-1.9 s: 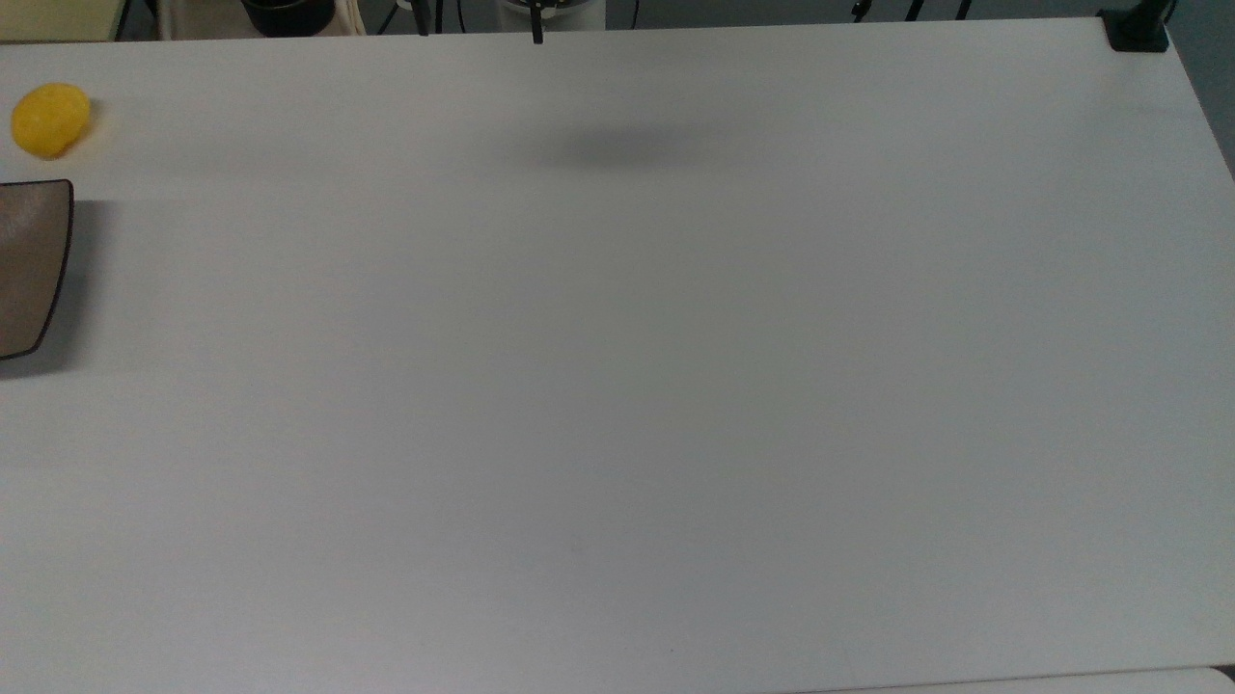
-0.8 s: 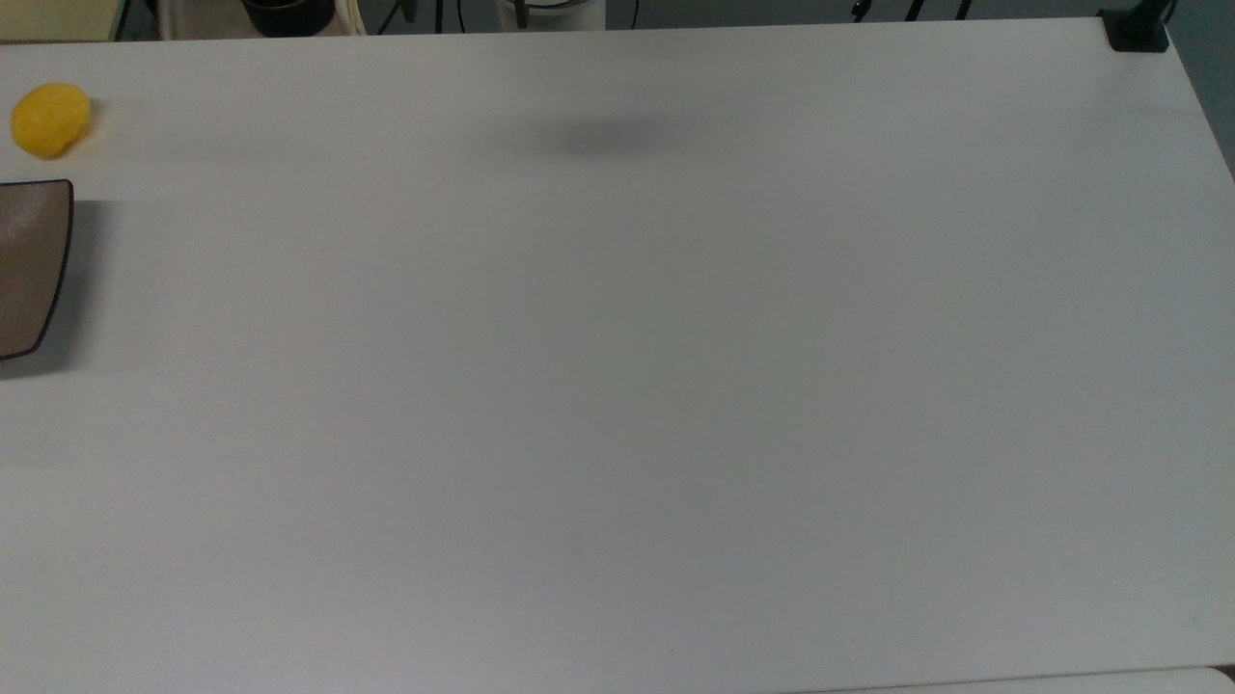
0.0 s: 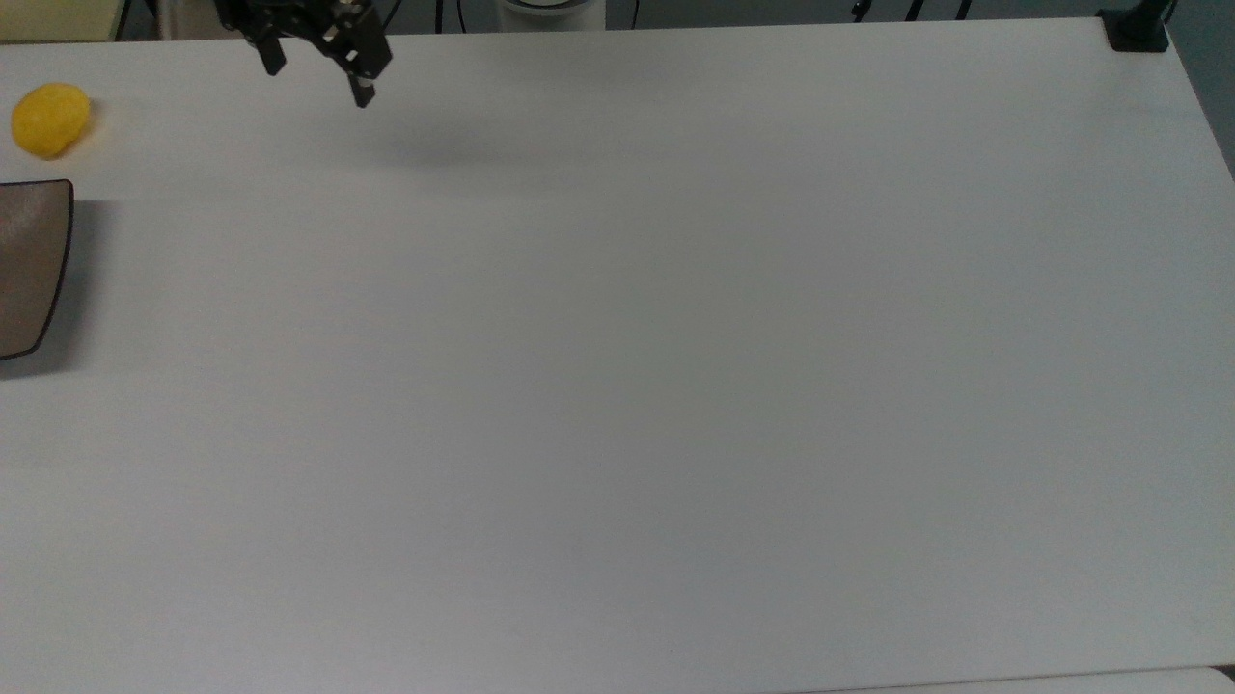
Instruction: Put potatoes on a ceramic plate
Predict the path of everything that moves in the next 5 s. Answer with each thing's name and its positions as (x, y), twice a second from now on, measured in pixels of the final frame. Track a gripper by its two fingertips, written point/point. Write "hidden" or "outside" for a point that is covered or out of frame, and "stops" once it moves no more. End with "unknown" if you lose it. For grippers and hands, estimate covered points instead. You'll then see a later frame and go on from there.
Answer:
yellow potato: (50, 120) (50, 120) (50, 120) (50, 120) (50, 120) (50, 120) (47, 121) (28, 119) (9, 119) hidden (0, 154)
black robot gripper: (272, 73)/(363, 104) (124, 51)/(196, 99) (73, 67)/(139, 121) (38, 54)/(102, 110) (19, 64)/(81, 119) (20, 83)/(72, 135) (40, 102)/(72, 139) (25, 101)/(56, 136) (7, 107)/(24, 145) outside outside

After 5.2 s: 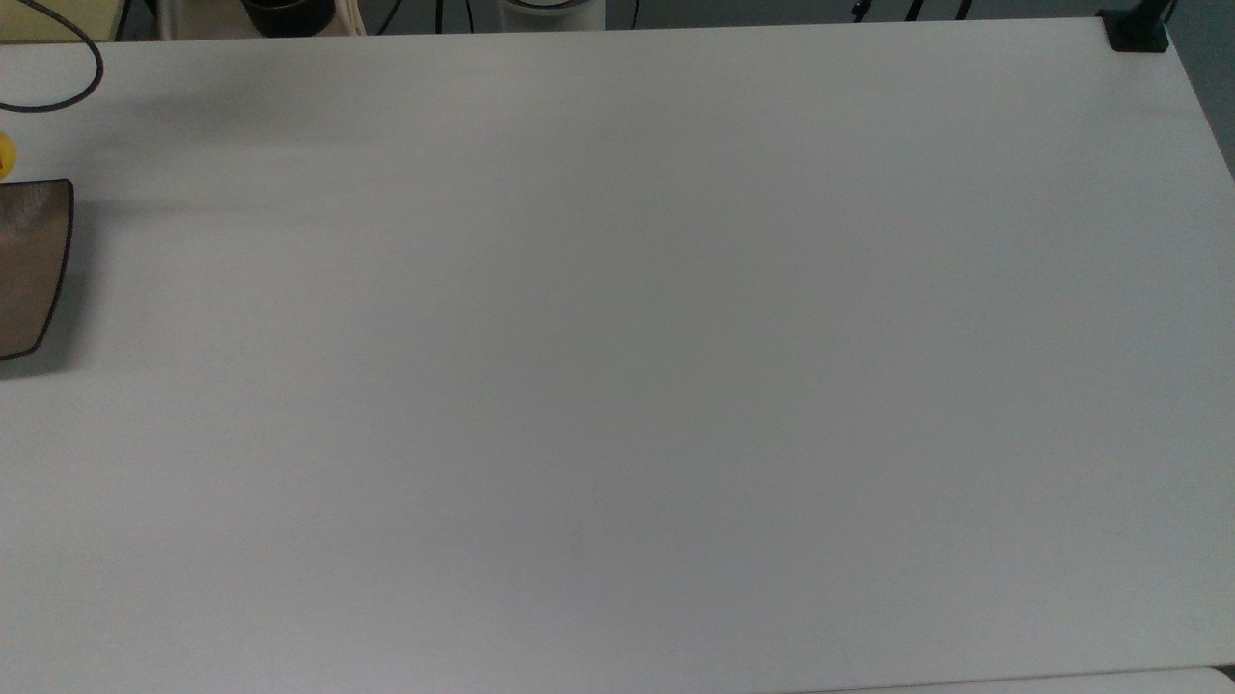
yellow potato: (0, 154) (2, 240) hidden (0, 236) (0, 256) stops
black robot gripper: outside (0, 154)/(4, 197) (0, 154)/(4, 199) (19, 135)/(41, 182) (65, 89)/(129, 141) (192, 41)/(284, 73) (335, 13)/(440, 37) (385, 33)/(493, 48) (422, 53)/(531, 65) (434, 85)/(542, 92) (428, 94)/(537, 100)

